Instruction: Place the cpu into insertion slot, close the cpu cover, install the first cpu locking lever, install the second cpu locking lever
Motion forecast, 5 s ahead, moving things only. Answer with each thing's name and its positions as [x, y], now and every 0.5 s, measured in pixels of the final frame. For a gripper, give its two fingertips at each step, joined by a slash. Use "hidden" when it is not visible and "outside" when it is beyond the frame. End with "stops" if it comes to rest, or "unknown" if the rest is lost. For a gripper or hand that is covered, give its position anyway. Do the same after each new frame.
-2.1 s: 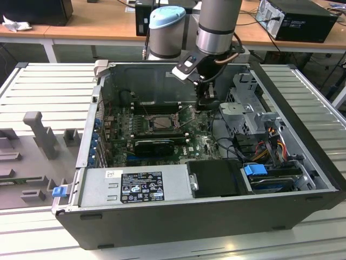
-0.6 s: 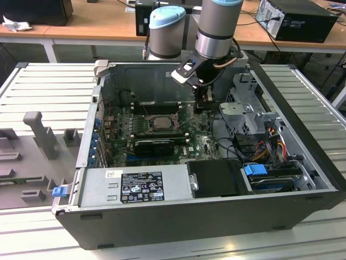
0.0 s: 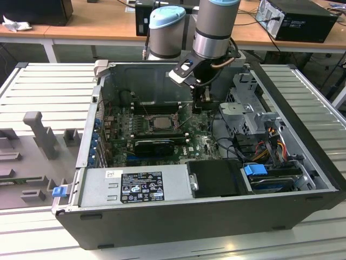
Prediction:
metal CPU socket cover: [184, 115] [180, 115] [178, 114] [176, 114] [174, 114] [167, 119] [163, 122] stops
gripper: [195, 113]/[195, 113] [188, 113]/[188, 113] [186, 113]/[186, 113] [181, 113]/[181, 113] [178, 114]/[178, 114] [176, 115]/[176, 115] [173, 116]/[173, 116] [170, 116]/[170, 116] [168, 116]/[168, 116] stops

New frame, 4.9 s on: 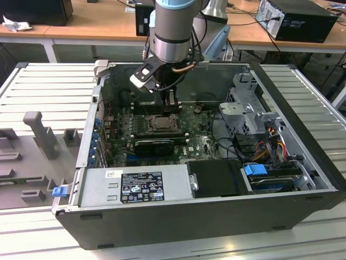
gripper: [166, 116]/[166, 116] [166, 113]/[166, 113] [166, 108]/[166, 108] [167, 105]/[167, 105] stops

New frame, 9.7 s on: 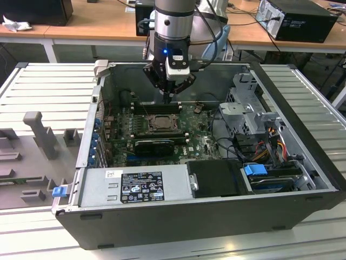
gripper: [167, 103]/[167, 103] [167, 103]/[167, 103] [167, 103]/[167, 103] [164, 104]/[164, 103] [159, 104]/[159, 104] [157, 104]/[157, 104] [157, 104]/[157, 104] [149, 105]/[149, 105] [145, 106]/[144, 106] [137, 107]/[136, 107] [135, 107]/[135, 107]

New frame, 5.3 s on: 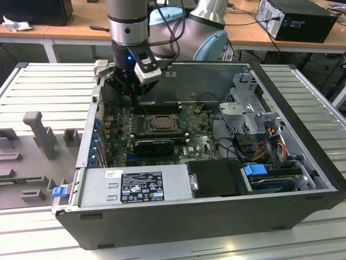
metal CPU locking lever: [143, 107] [143, 107] [144, 107] [146, 106] [154, 108] [160, 110] stops
gripper: [135, 106]/[135, 106] [135, 104]/[135, 104] [136, 103]/[136, 103] [141, 103]/[141, 103] [150, 103]/[150, 103] [156, 103]/[156, 103] [156, 101]/[156, 101] [156, 102]/[156, 102] [157, 105]/[157, 105] [160, 106]/[160, 106] [162, 107]/[161, 107]

